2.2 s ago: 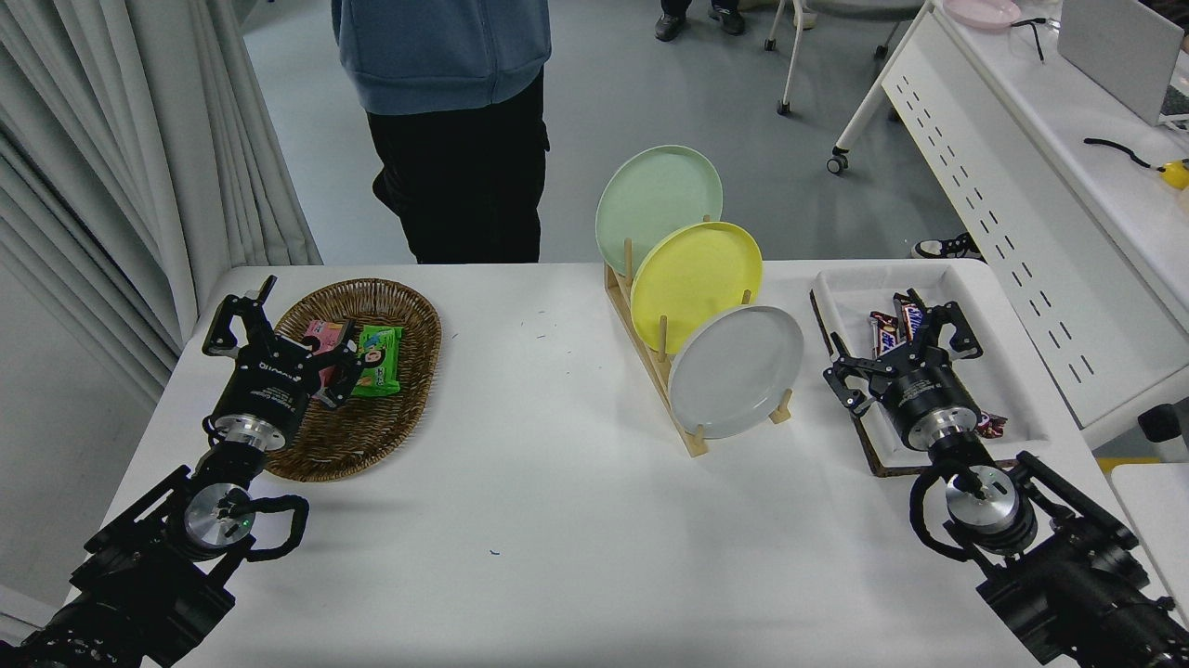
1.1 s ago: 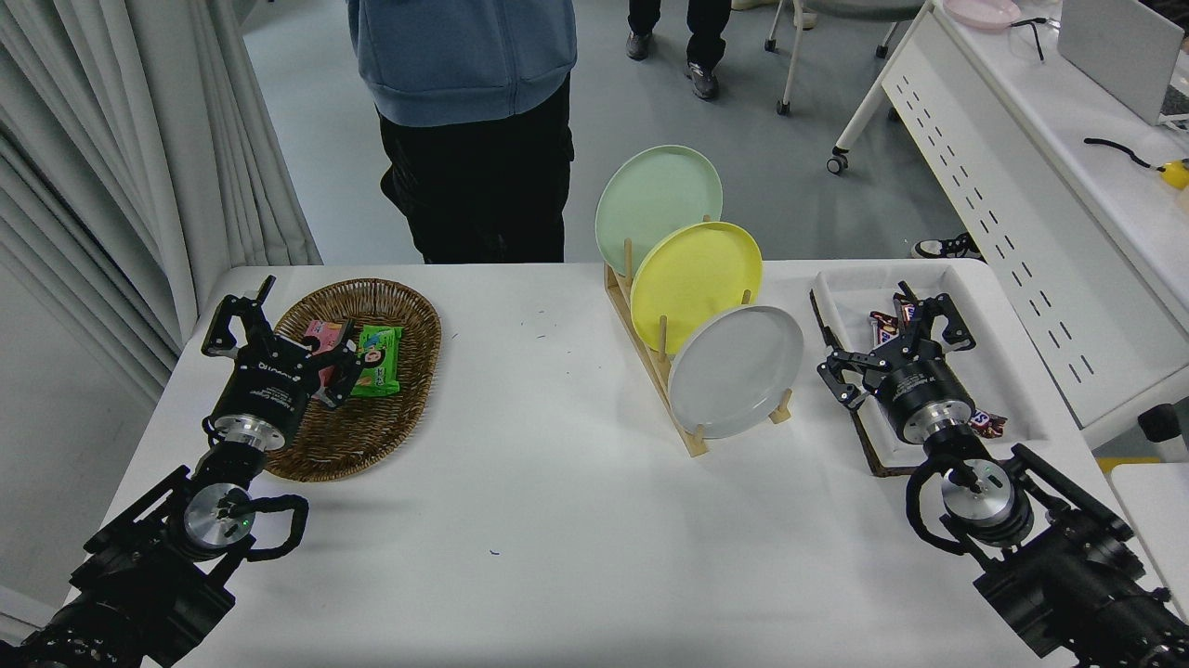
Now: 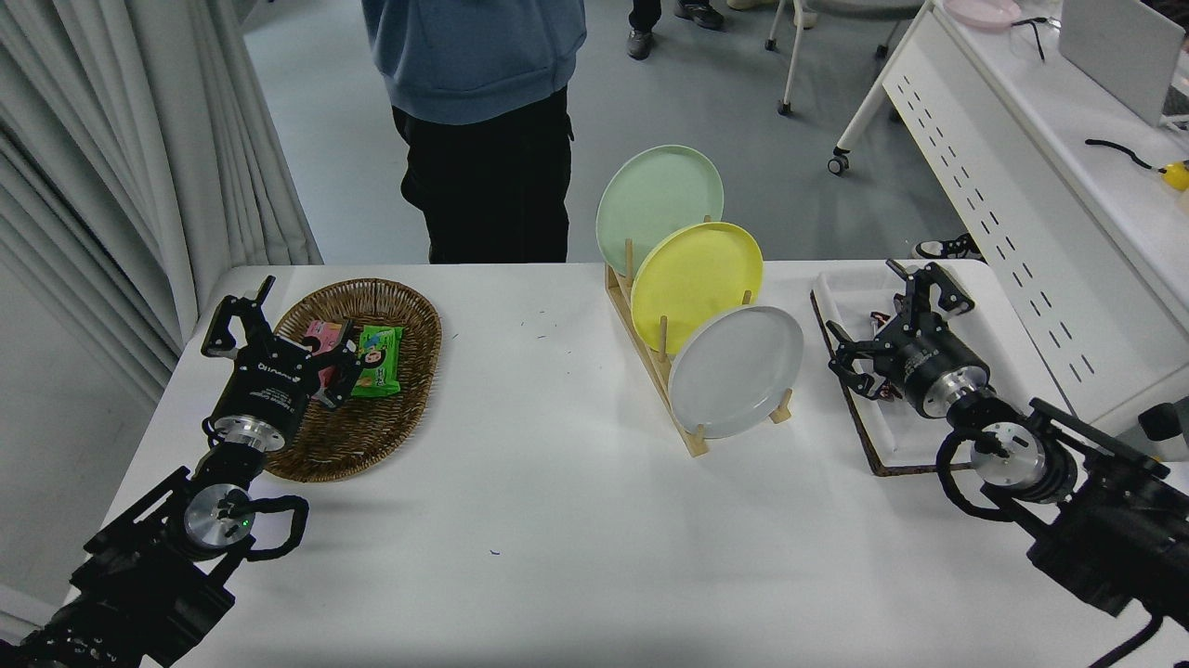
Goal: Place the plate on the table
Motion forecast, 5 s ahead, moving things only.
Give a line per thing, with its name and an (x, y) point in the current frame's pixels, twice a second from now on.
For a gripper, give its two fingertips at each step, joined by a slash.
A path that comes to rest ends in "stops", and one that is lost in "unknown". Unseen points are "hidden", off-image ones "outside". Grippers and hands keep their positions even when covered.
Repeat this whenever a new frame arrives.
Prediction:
robot's right gripper: (899, 265)/(842, 319) (871, 235)/(845, 306) (851, 267)/(843, 342) (807, 257)/(804, 334) (770, 251)/(771, 327) (747, 259)/(750, 318) (750, 262)/(751, 309) (746, 277)/(746, 311) (744, 288)/(744, 312) (752, 286)/(752, 305) (757, 286)/(757, 301)

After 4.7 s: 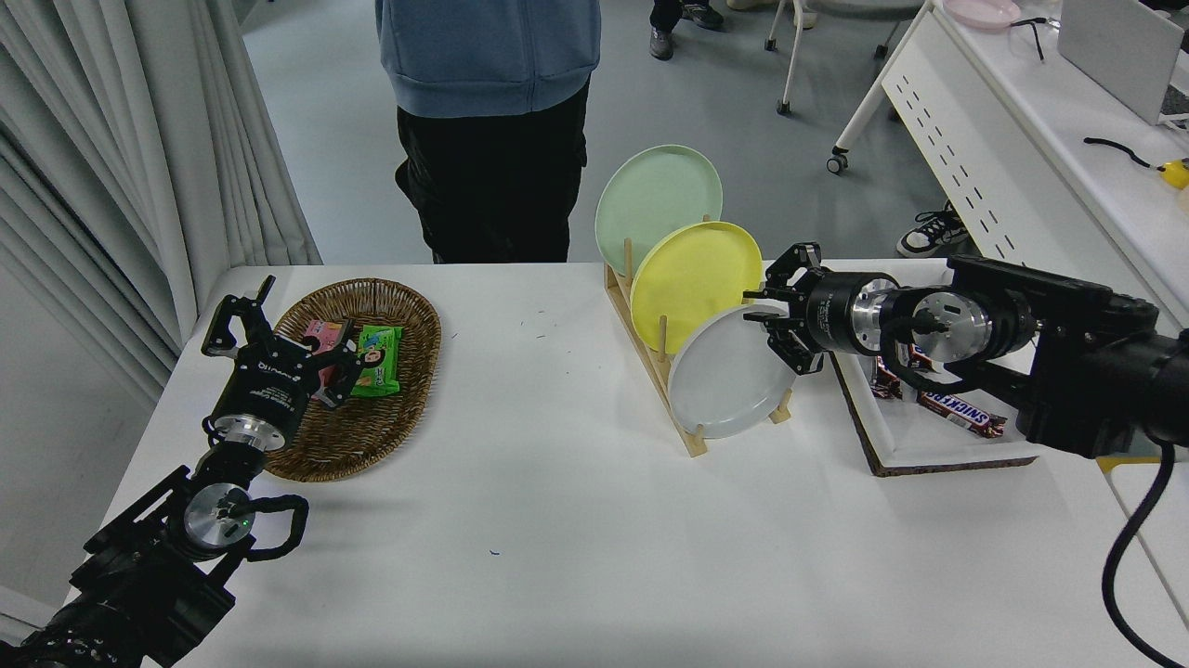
grey plate: (736, 371) (736, 371) (736, 371) (735, 364) (730, 336) (712, 278) (694, 236) (660, 245) (622, 301) (583, 382) (579, 450)
robot's right gripper: (755, 288)/(755, 305) (757, 286)/(757, 301) (757, 293)/(757, 297) (754, 295)/(754, 295) (751, 256)/(751, 256) (746, 182)/(746, 182) (740, 141)/(740, 141) (716, 127)/(716, 127) (676, 203)/(676, 203) (643, 301)/(643, 301) (653, 400)/(653, 400)

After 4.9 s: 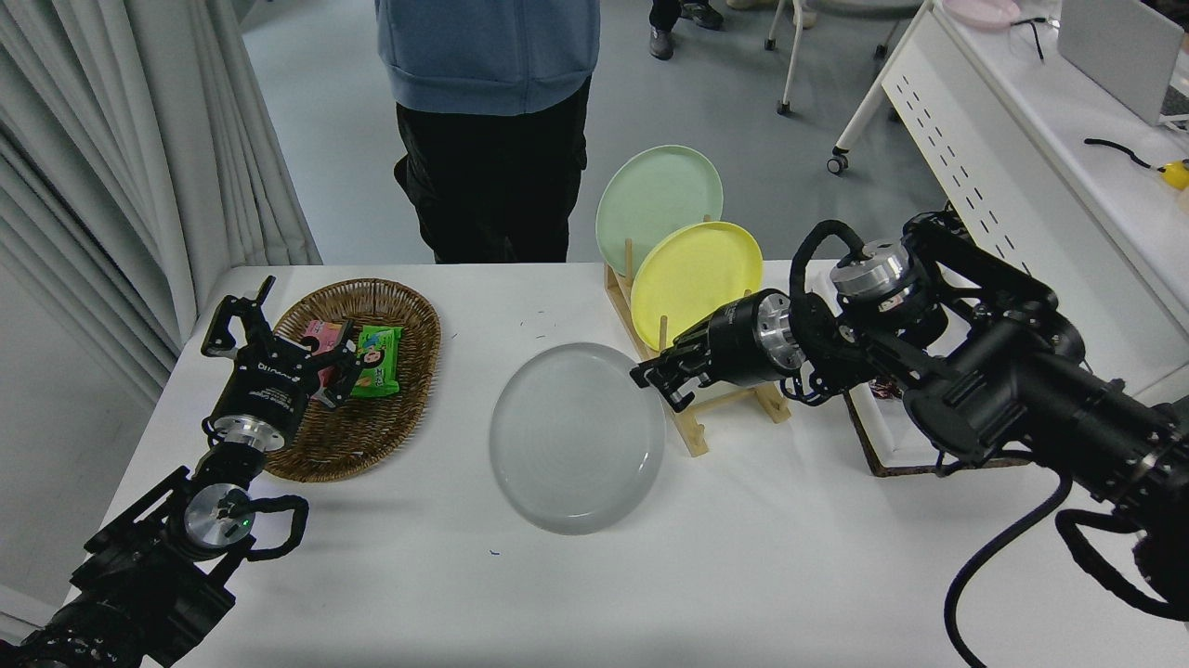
grey plate: (576, 438) (589, 500) (590, 537) (578, 541) (572, 550) (572, 559) (572, 562) (577, 563) (586, 569) stops
robot's right gripper: (644, 378)/(644, 378) (663, 457)/(663, 457) (653, 484)/(653, 484) (646, 485)/(646, 485) (638, 498)/(638, 498) (639, 507)/(639, 507) (638, 510)/(638, 510) (651, 495)/(626, 520) (665, 474)/(620, 516) (643, 456)/(600, 502) (620, 374)/(582, 431)

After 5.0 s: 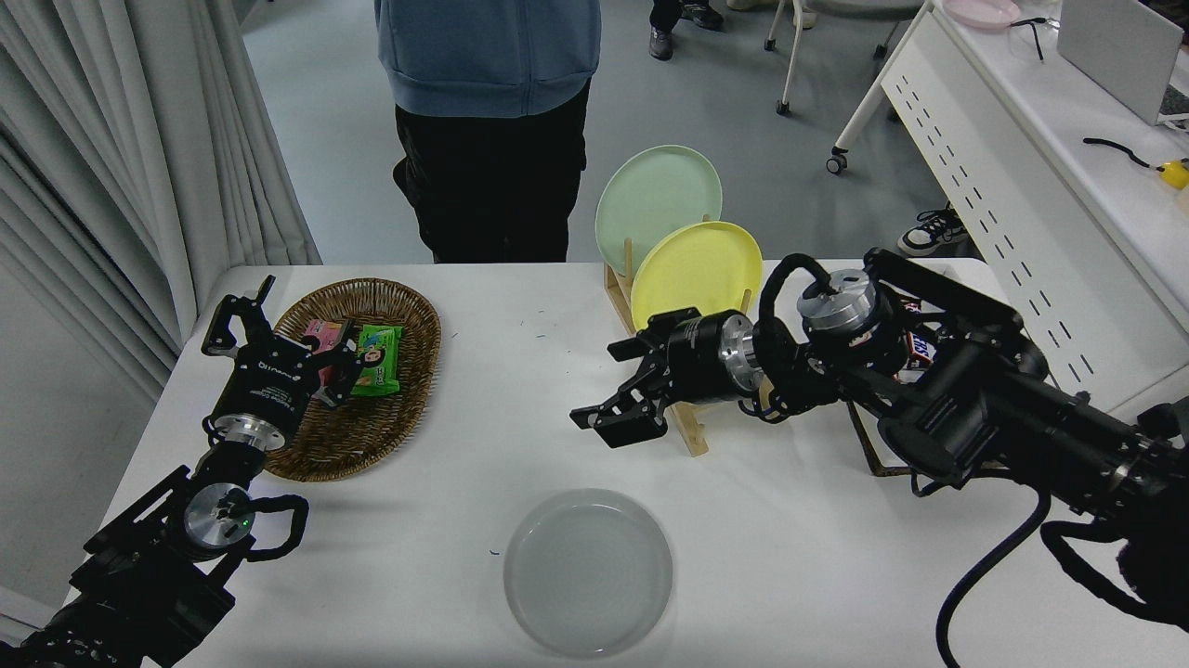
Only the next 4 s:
robot's right gripper: (619, 372)/(582, 429) (622, 201)/(588, 281) (765, 72)/(707, 154) (839, 101)/(772, 171) (884, 211)/(816, 261) (919, 255)/(847, 293) (924, 274)/(855, 313) (896, 266)/(832, 310) (899, 260)/(834, 305)

